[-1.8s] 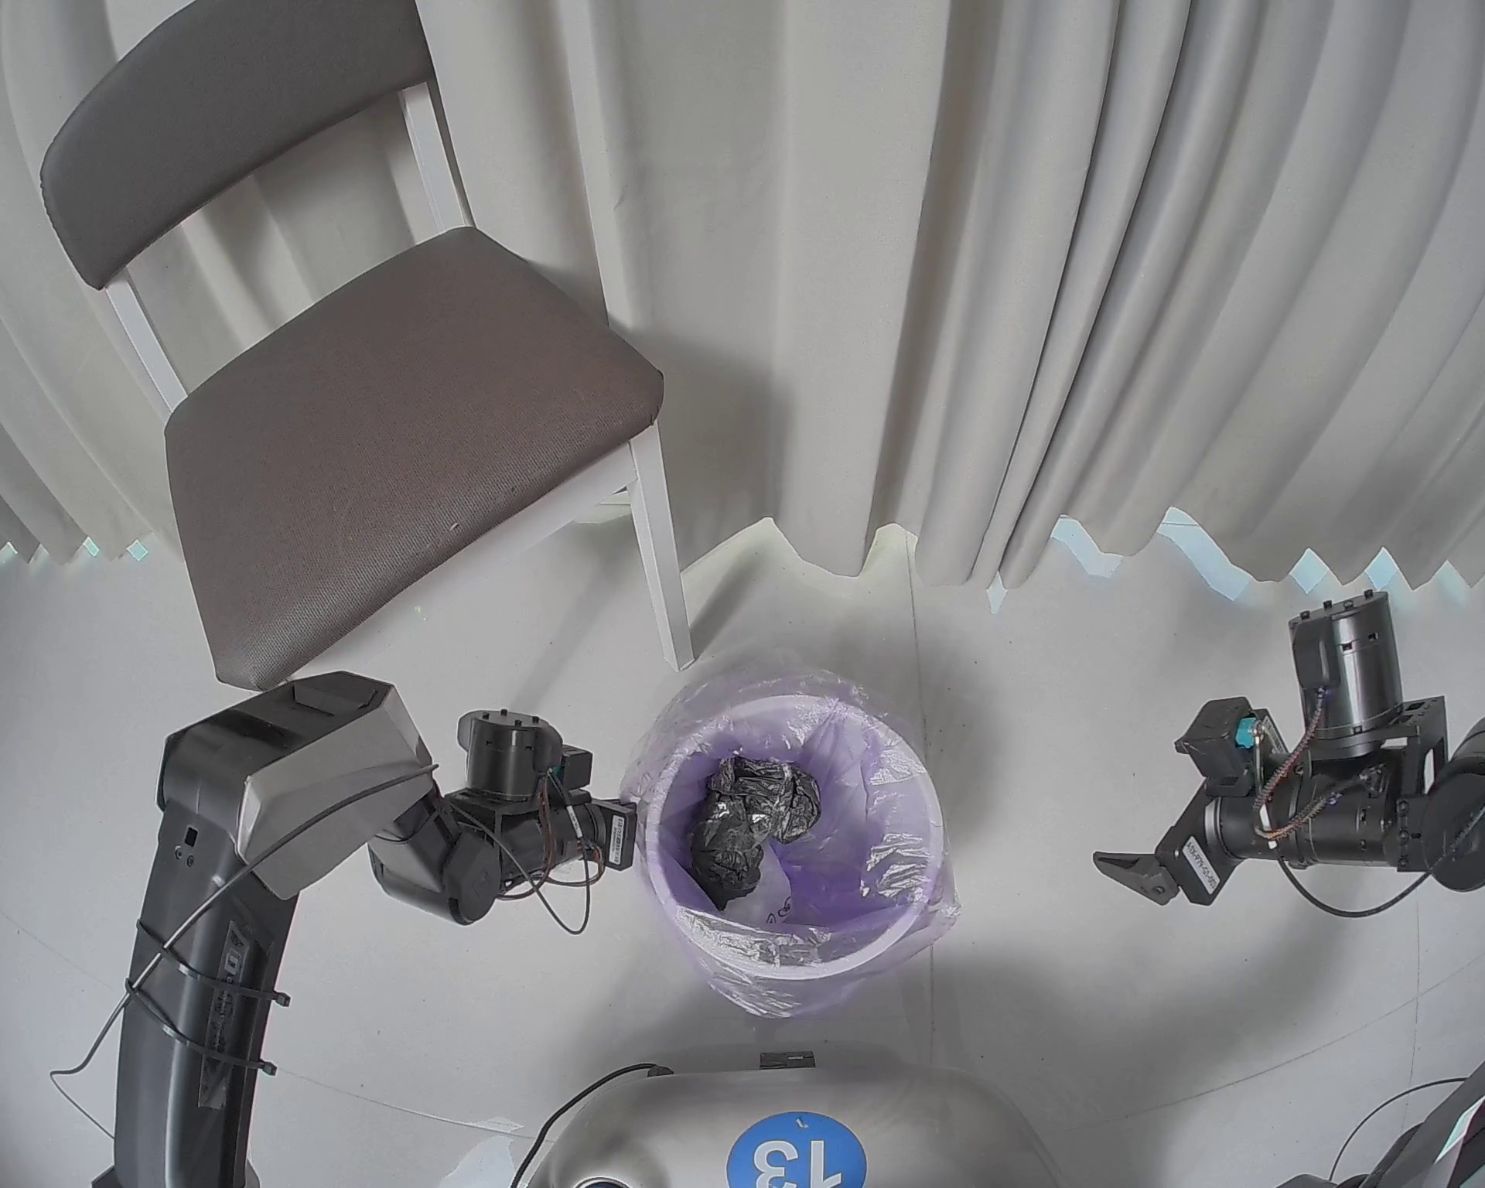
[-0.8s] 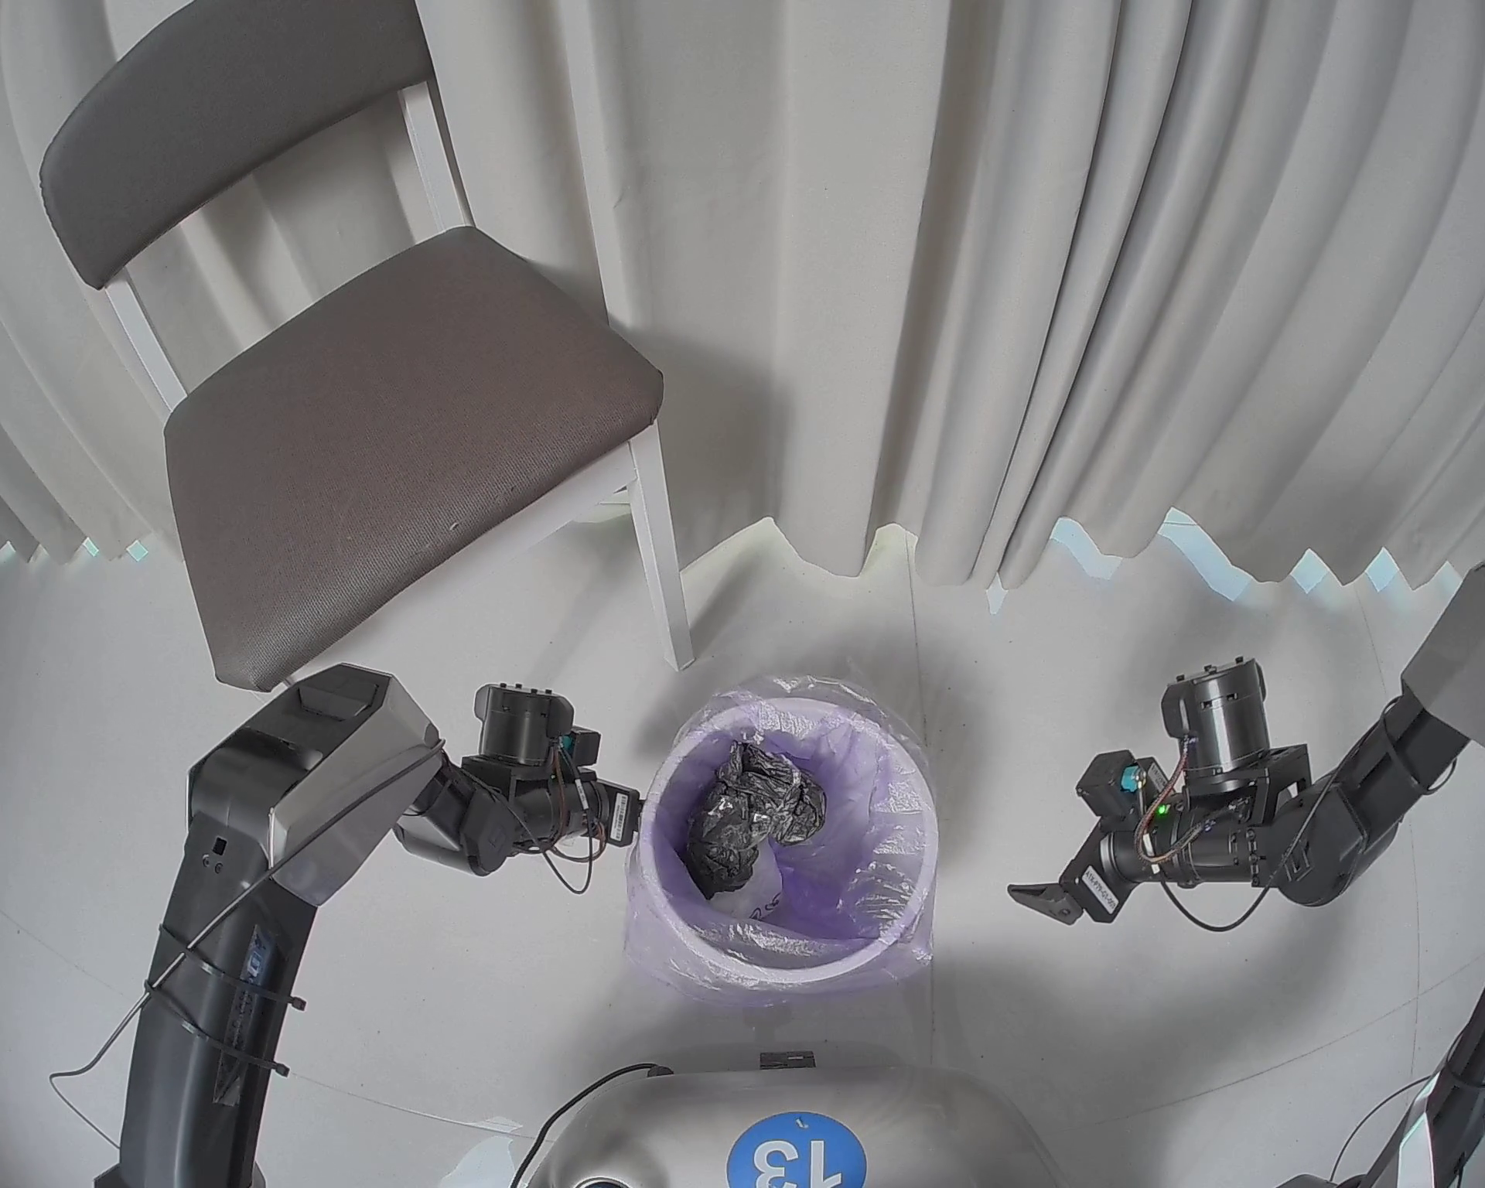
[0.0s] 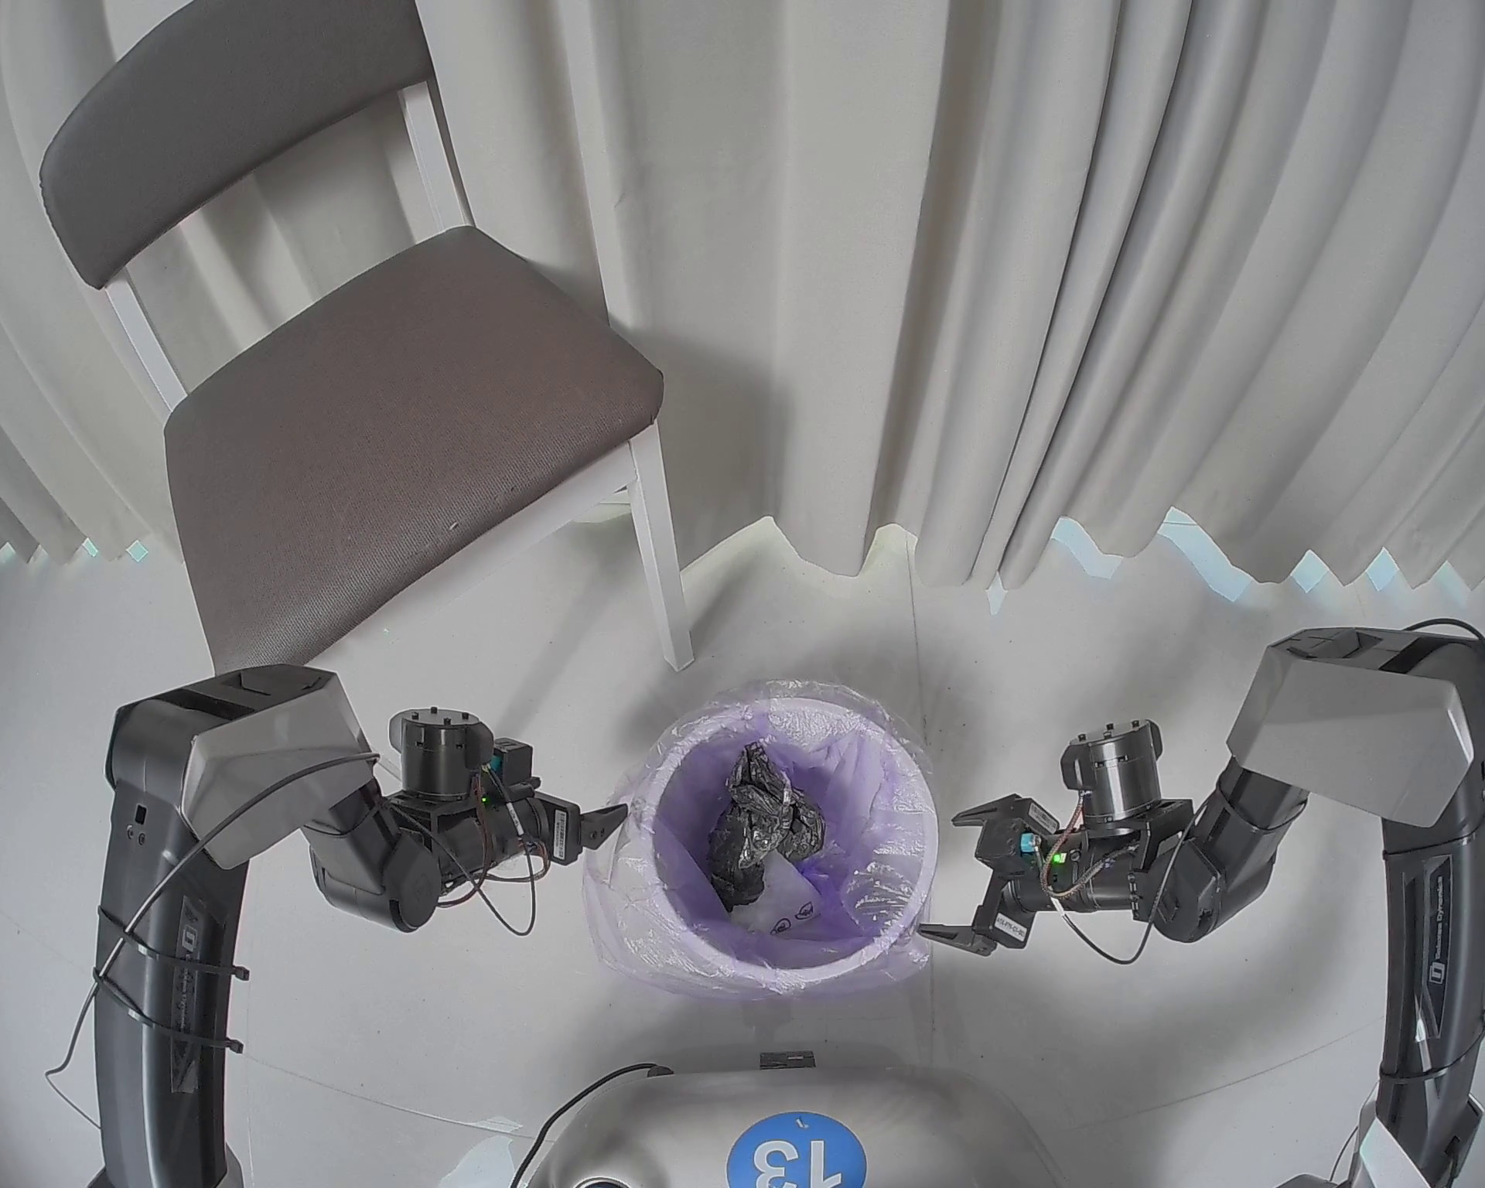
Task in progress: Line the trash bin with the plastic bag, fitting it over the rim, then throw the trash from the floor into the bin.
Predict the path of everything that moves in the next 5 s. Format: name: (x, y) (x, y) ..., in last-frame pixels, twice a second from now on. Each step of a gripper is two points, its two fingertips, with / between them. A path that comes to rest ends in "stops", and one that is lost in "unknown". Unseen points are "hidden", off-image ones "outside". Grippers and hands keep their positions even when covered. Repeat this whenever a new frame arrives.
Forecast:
crumpled black plastic trash: (761, 824) (756, 824) (742, 812) (742, 812) (744, 815) (746, 818) (743, 822) (736, 828) stops
white printed wrapper: (773, 893) (770, 891) (770, 877) (770, 877) (780, 875) (790, 873) (796, 874) stops
robot's left gripper: (543, 789)/(625, 818) (543, 800)/(624, 830) (543, 807)/(624, 835) (537, 805)/(618, 833) (535, 808)/(616, 836) (534, 805)/(615, 834) (538, 802)/(620, 830) (550, 806)/(632, 836) (537, 805)/(620, 836) (512, 828)/(598, 863) (518, 866)/(577, 946)
robot's right gripper: (917, 928)/(952, 828) (889, 916)/(921, 831) (906, 859)/(908, 854) (936, 929)/(967, 844) (873, 955)/(913, 858) (901, 868)/(903, 864) (933, 859)/(935, 855) (916, 868)/(922, 854) (953, 914)/(991, 826) (1022, 879)/(1067, 786) (1055, 893)/(1106, 789)

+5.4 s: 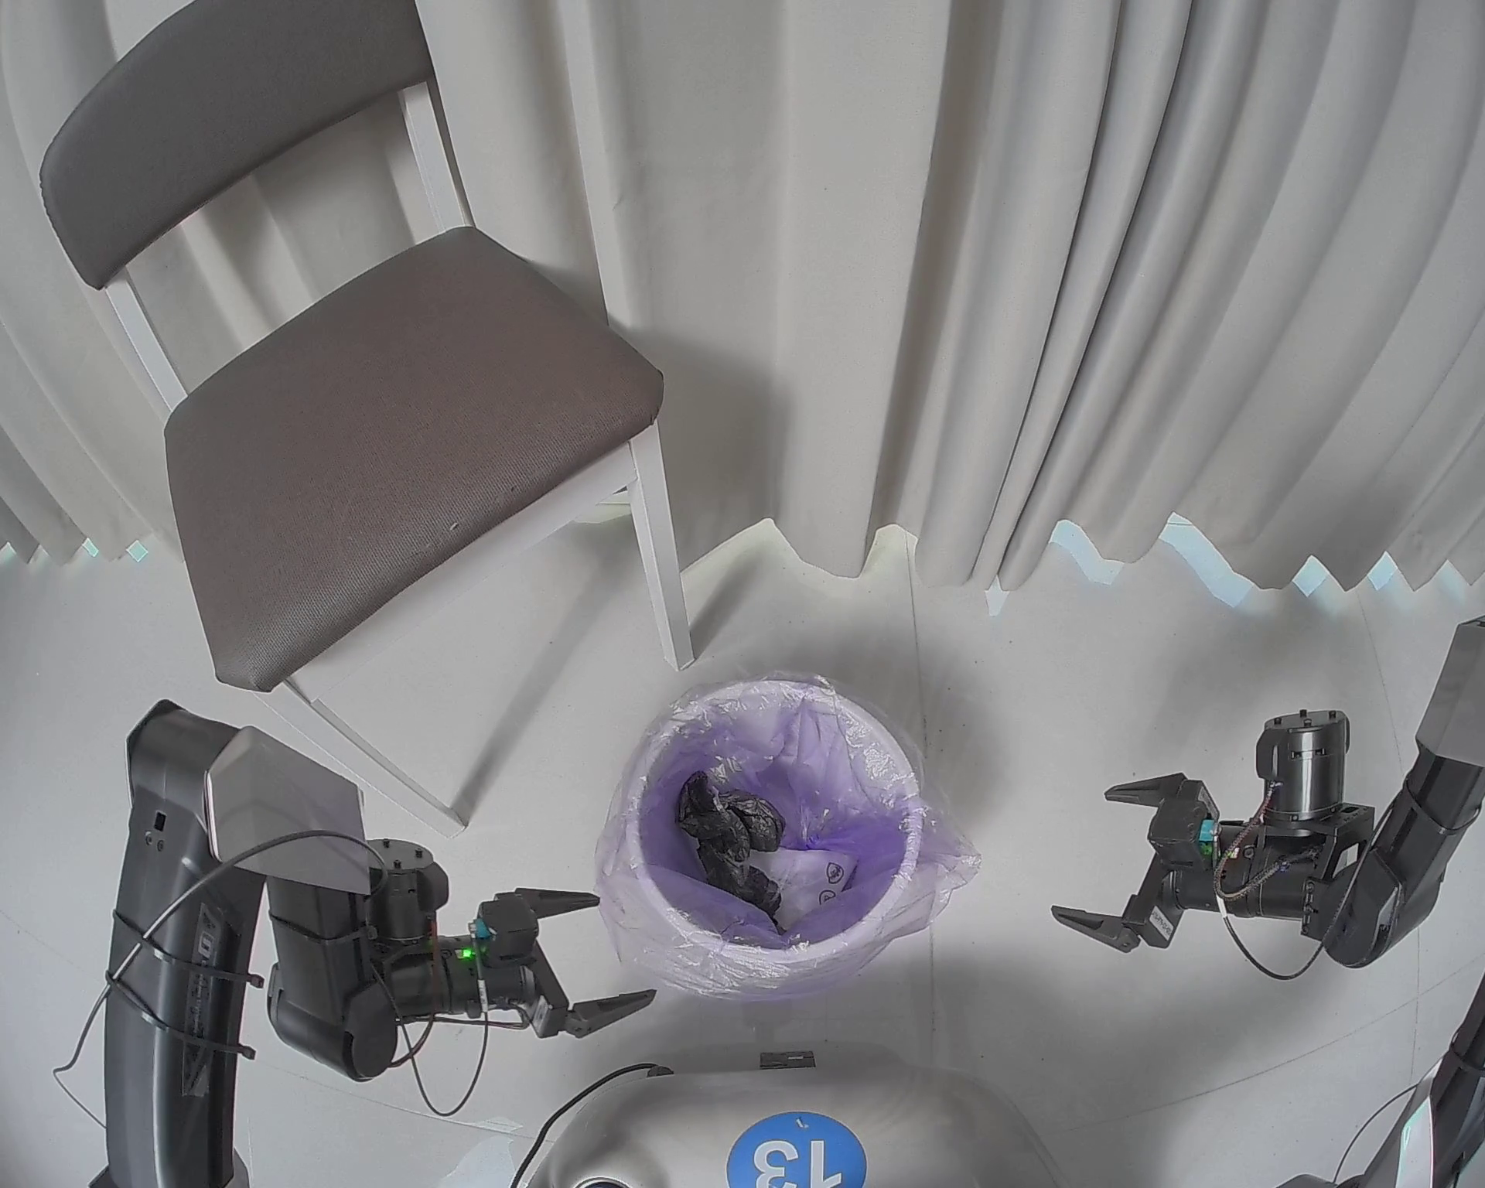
round white trash bin: (775, 824) (775, 824) (774, 822) (773, 820) (764, 813) stops
translucent purple plastic bag: (777, 838) (782, 835) (776, 828) (770, 820) (760, 812) stops
crumpled black plastic trash: (729, 835) (729, 835) (727, 832) (725, 830) (727, 808) (733, 775) (732, 766) (735, 758) (741, 762) stops
white printed wrapper: (803, 882) (803, 882) (792, 885) (782, 887) (752, 876) (717, 849) stops
robot's left gripper: (603, 912)/(655, 1002) (653, 887)/(710, 966) (660, 919)/(663, 923) (639, 878)/(642, 882) (636, 794)/(639, 797) (627, 785)/(630, 788) (638, 776)/(641, 778) (648, 803)/(651, 805) (651, 765)/(654, 768) (635, 752)/(664, 777) (549, 767)/(601, 826)
robot's right gripper: (1056, 914)/(1107, 805) (1054, 917)/(1105, 807) (1055, 910)/(1107, 801) (1048, 880)/(1103, 777) (1032, 851)/(1088, 753) (1019, 853)/(1074, 758) (1003, 869)/(1055, 777) (993, 881)/(1044, 792) (997, 887)/(1048, 799) stops

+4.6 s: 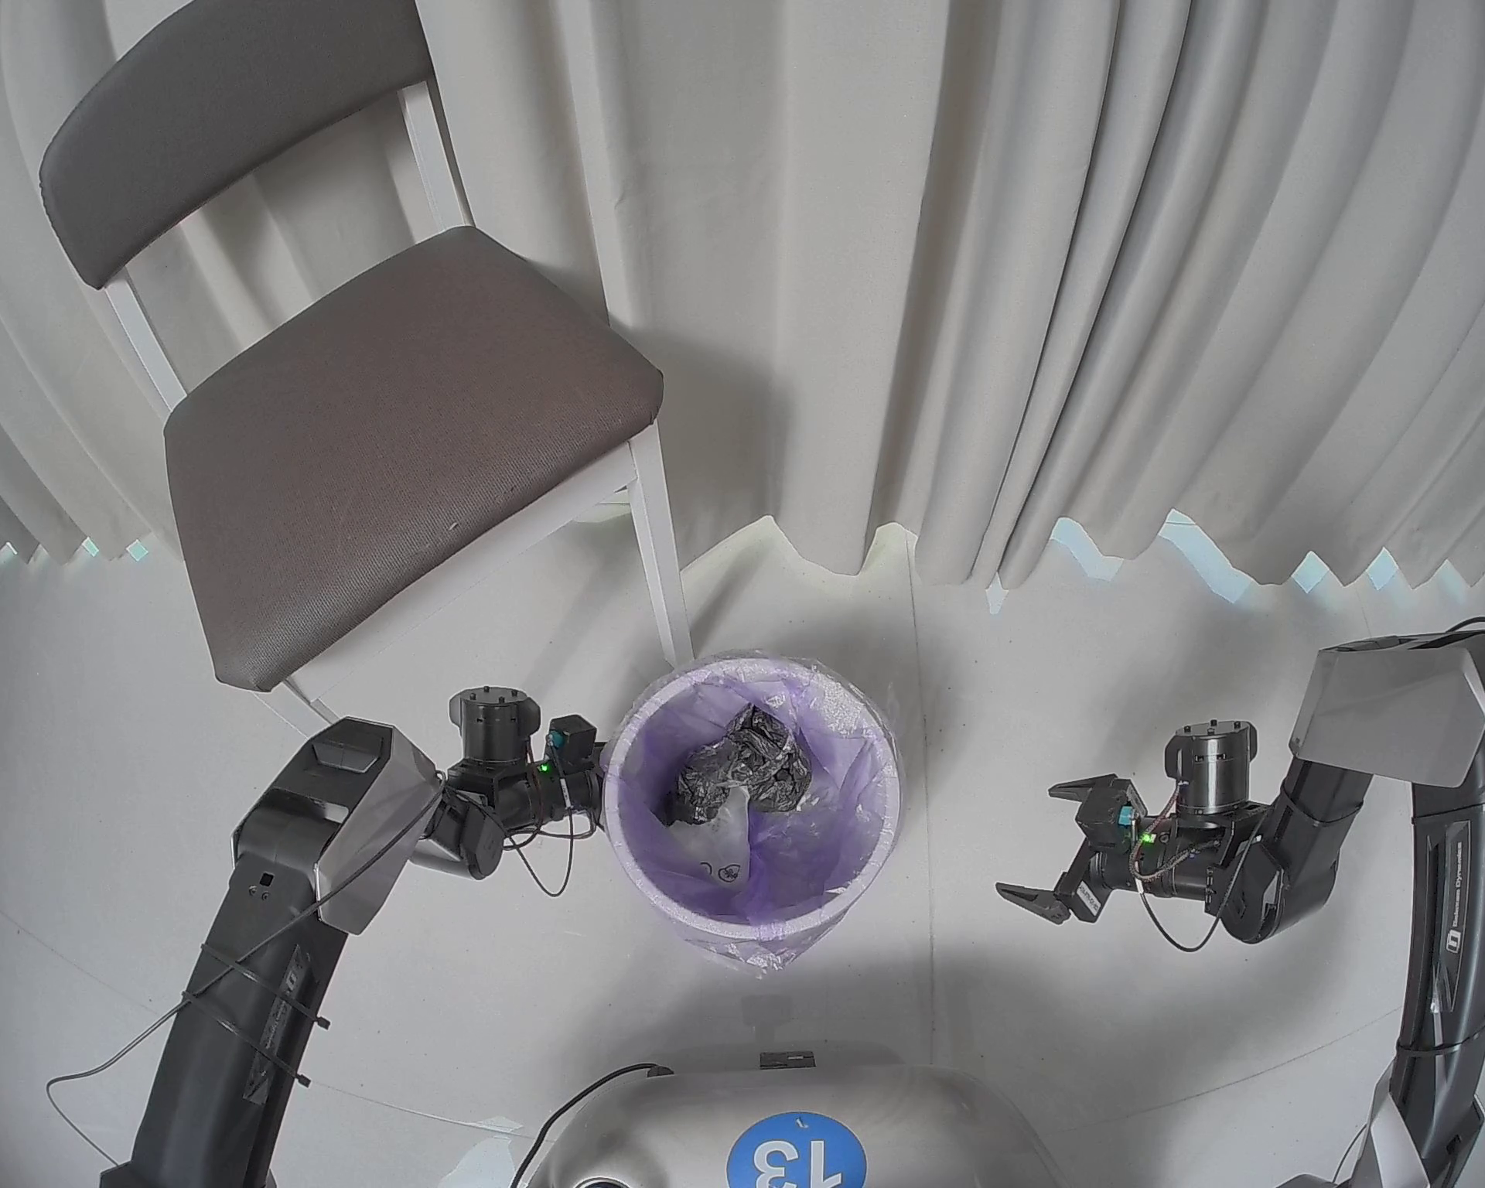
robot's left gripper: (622, 752)/(668, 791) (540, 767)/(593, 826) (503, 751)/(560, 819) (518, 706)/(586, 772) (554, 717)/(623, 780) (525, 752)/(597, 822) (445, 726)/(533, 823) (314, 579)/(434, 642) (102, 430)/(200, 424) outside outside
robot's right gripper: (1000, 889)/(1051, 800) (1009, 888)/(1060, 798) (1029, 870)/(1088, 778) (1055, 868)/(1119, 773) (1056, 866)/(1121, 771) (1061, 878)/(1128, 782) (1104, 892)/(1178, 791) (1237, 681)/(1334, 632) (1335, 444)/(1420, 451) outside outside

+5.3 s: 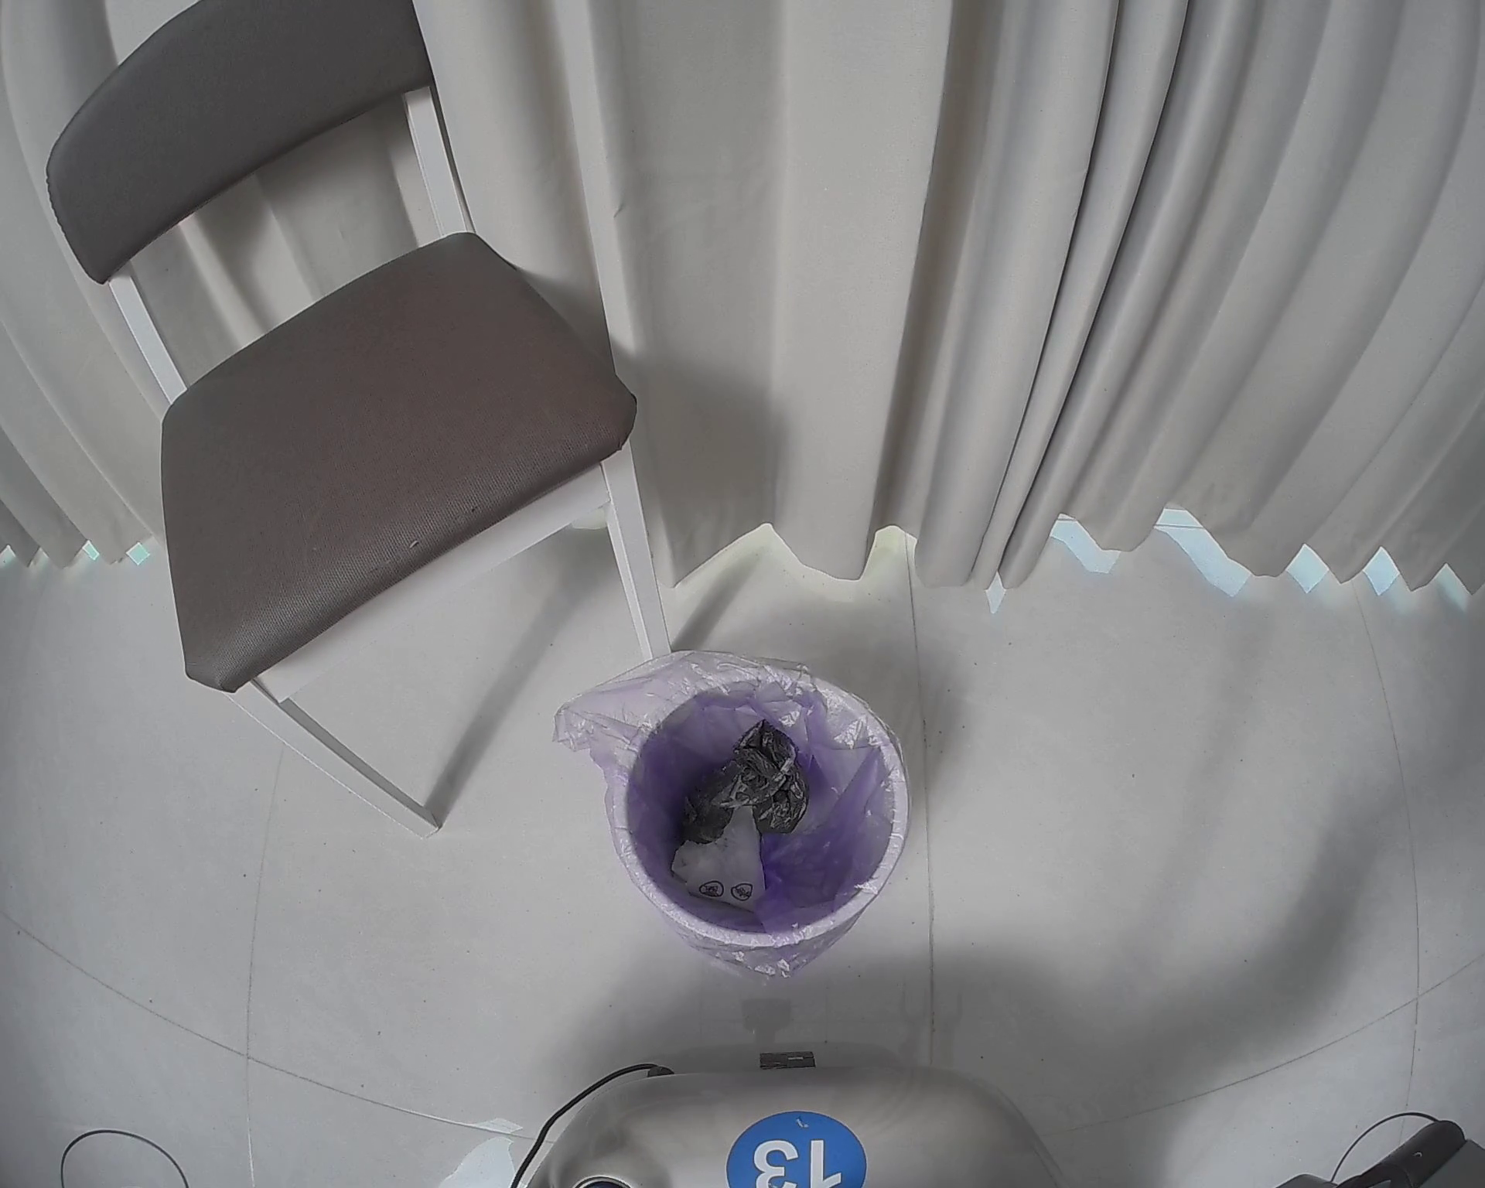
robot's left gripper: outside outside outside outside outside outside (18, 955)/(120, 1010) (79, 996)/(186, 1052) stops
robot's right gripper: outside outside outside outside outside outside outside outside (1398, 1001)/(1482, 923) (1377, 1024)/(1468, 936) (1390, 1006)/(1473, 941)

